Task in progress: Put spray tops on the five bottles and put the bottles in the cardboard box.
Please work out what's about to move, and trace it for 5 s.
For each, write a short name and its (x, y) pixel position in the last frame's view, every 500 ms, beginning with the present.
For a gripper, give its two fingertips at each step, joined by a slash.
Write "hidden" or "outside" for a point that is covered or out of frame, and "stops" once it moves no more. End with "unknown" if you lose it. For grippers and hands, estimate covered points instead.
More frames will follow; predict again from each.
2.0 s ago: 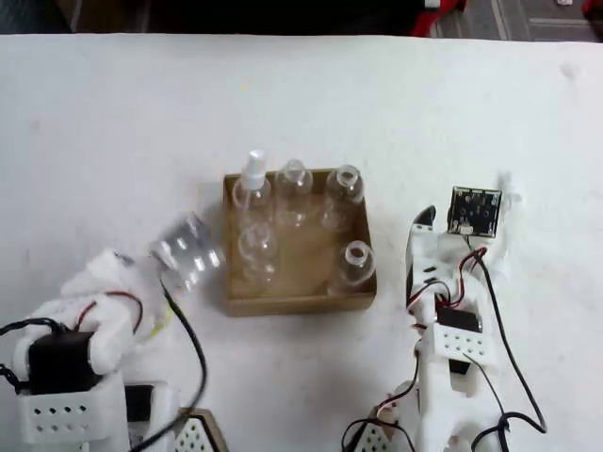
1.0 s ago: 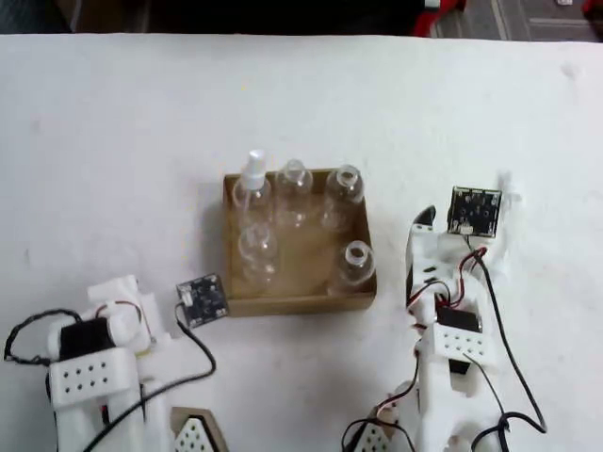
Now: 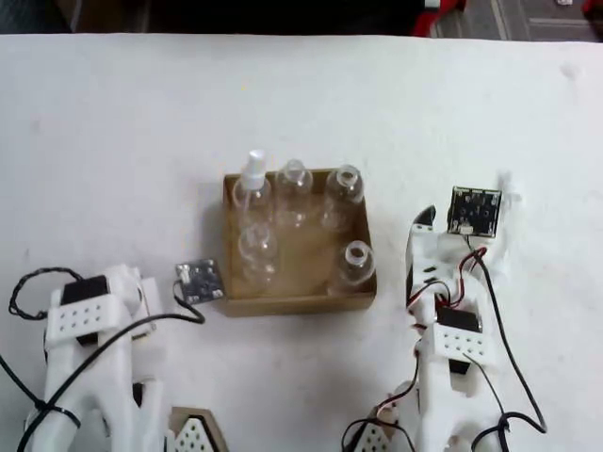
white spray top with tube: hidden hidden hidden hidden hidden hidden hidden hidden (124, 192) (188, 164) (236, 147)
left gripper: (124, 313)/(134, 342) (121, 314)/(130, 346) (121, 317)/(128, 349) (125, 323)/(132, 351) (132, 340)/(137, 360) (129, 338)/(133, 352) (141, 301)/(151, 315) (146, 252)/(167, 262) (120, 198)/(155, 200) (175, 146)/(213, 150) (227, 128)/(261, 136)

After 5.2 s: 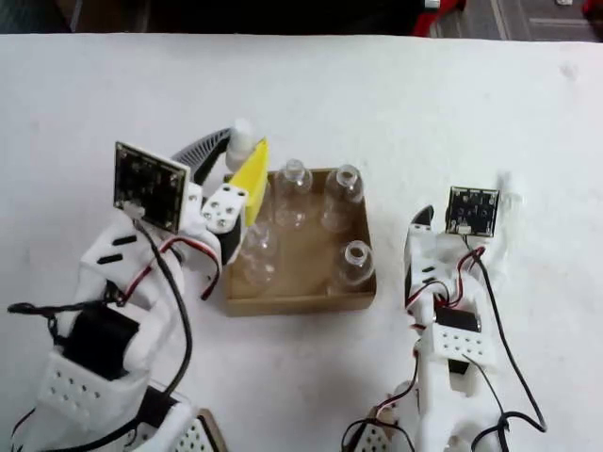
white spray top with tube: (240, 149) (250, 165) (261, 181) (270, 195) (274, 211) (276, 230) (277, 231) (274, 232) (274, 232) hidden (273, 235)
clear plastic bottle: (258, 253) (258, 253) (258, 253) (261, 256) (265, 260) stops
left gripper: (232, 130)/(266, 137) (242, 149)/(274, 156) (252, 168)/(282, 174) (262, 184)/(290, 190) (267, 196)/(306, 211) (268, 208)/(330, 240) (262, 190)/(332, 224) (217, 186)/(303, 228) (232, 186)/(268, 203) (259, 174)/(314, 198) (264, 193)/(305, 215)

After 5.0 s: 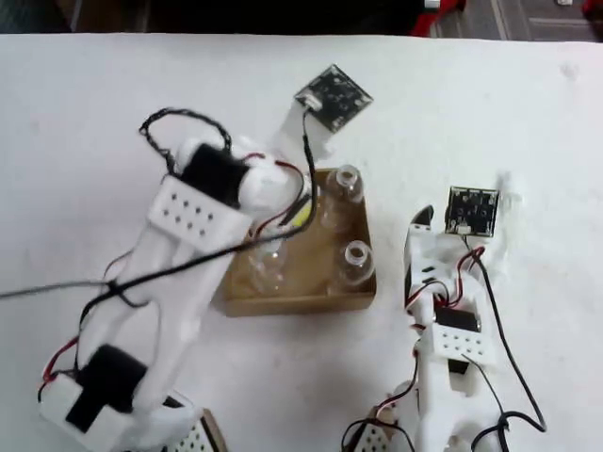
white spray top with tube: (273, 235) (271, 235) (272, 237) (270, 241) (269, 242) (270, 241) (275, 239) (273, 241) (254, 258) (234, 275) (218, 290)
clear plastic bottle: (269, 262) (269, 262) (269, 262) (266, 263) (266, 263) (266, 263) (269, 262) (271, 261) (282, 256) (293, 251) (301, 247)
left gripper: (264, 193)/(305, 215) (259, 191)/(300, 213) (263, 195)/(298, 213) (266, 205)/(287, 218) (266, 206)/(285, 220) (263, 206)/(290, 226) (265, 208)/(306, 236) (265, 209)/(306, 239) (259, 209)/(300, 238) (253, 209)/(293, 238) (231, 213)/(269, 241)

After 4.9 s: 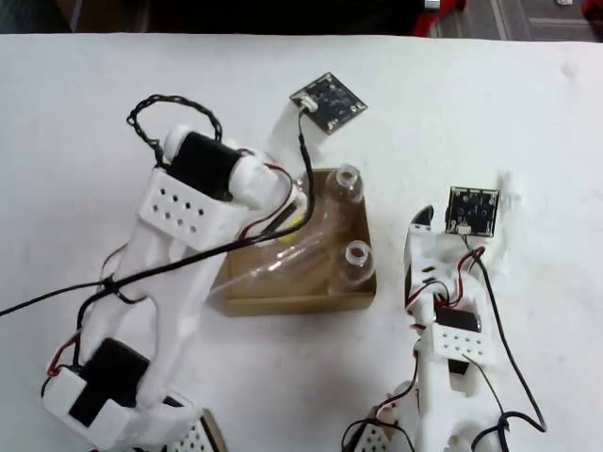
clear plastic bottle: (301, 247) (301, 247) (301, 247) (301, 247) (301, 247) (302, 244) (304, 239) (305, 234) (312, 233) (320, 234) (329, 234)
left gripper: (249, 209)/(288, 237) (159, 231)/(193, 253) (122, 278)/(156, 308) (151, 307)/(178, 342) (177, 308)/(198, 339) (186, 299)/(204, 325) (193, 285)/(207, 304) (200, 270)/(210, 283) (183, 265)/(193, 276) (160, 262)/(171, 271) (137, 259)/(149, 267)

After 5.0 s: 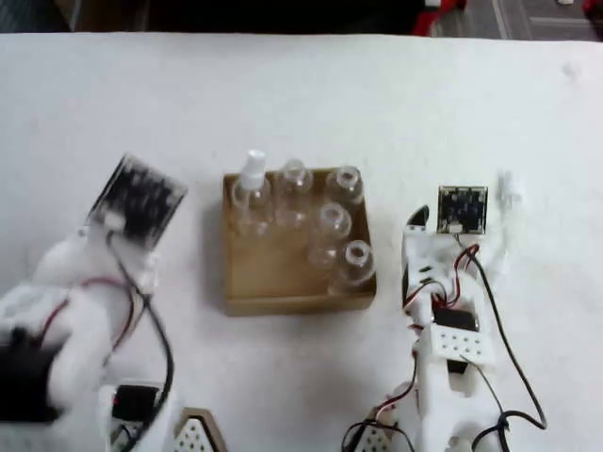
white spray top with tube: hidden (174, 258) (207, 310) (257, 322) (258, 319) (258, 318) (258, 318) (258, 318) (263, 321) (269, 323) (261, 312)
left gripper: (137, 259)/(149, 267) (148, 239)/(163, 244) (134, 214)/(169, 228) (73, 236)/(82, 238) (21, 256)/(23, 254) (4, 268)/(8, 266) (11, 276)/(21, 274) (16, 279)/(25, 277) stops
right gripper: (426, 204)/(447, 206) (416, 198)/(438, 198) (360, 180)/(383, 171) (307, 200)/(327, 185) (271, 287)/(282, 275) (250, 337)/(253, 318) (240, 363)/(235, 331) (249, 363)/(240, 325) (251, 359)/(241, 328) (253, 352)/(245, 333) (242, 340)/(233, 323)

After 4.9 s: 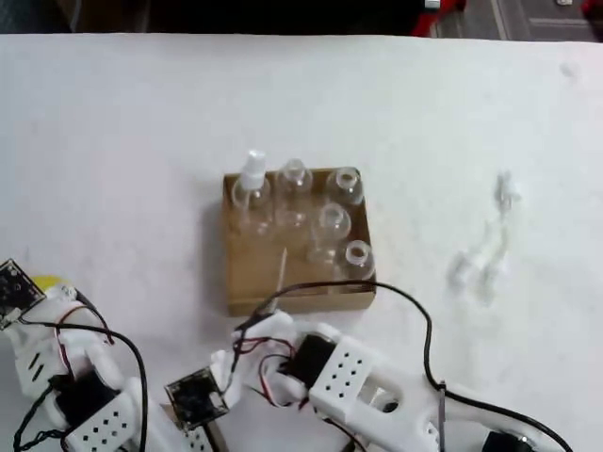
white spray top with tube: (267, 320) (239, 279) (318, 180) (480, 180) (449, 246) (420, 210) (415, 214) (417, 221) hidden hidden hidden
left gripper: (16, 279)/(25, 277) (16, 279)/(25, 277) (17, 279)/(26, 277) (54, 264)/(63, 262) (122, 247)/(132, 246) (136, 244)/(146, 243) stops
right gripper: (249, 347)/(241, 330) (213, 313)/(201, 295) (313, 200)/(339, 153) (462, 182)/(482, 177) (443, 246)/(459, 243) (410, 214)/(427, 208) (411, 218)/(426, 212) (415, 216)/(430, 214) (407, 212)/(425, 213) (405, 206)/(429, 210) (438, 151)/(465, 153)

